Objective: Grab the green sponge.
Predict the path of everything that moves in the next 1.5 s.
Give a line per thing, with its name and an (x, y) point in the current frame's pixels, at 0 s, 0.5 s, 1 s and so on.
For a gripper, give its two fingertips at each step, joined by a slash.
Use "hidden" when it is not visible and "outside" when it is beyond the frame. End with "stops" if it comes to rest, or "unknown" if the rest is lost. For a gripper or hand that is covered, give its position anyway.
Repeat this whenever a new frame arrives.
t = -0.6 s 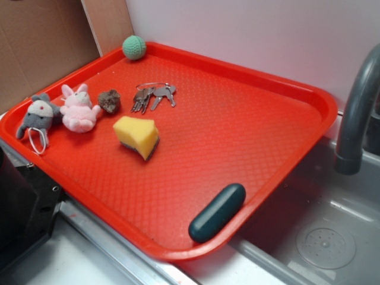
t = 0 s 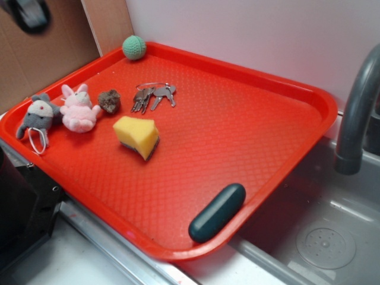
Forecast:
yellow and green sponge: (137, 137) (137, 137) (134, 151) (129, 166)
robot's right gripper: (19, 11)/(40, 24) (109, 68)/(102, 95) (147, 125)/(122, 156) (140, 172)/(123, 195)

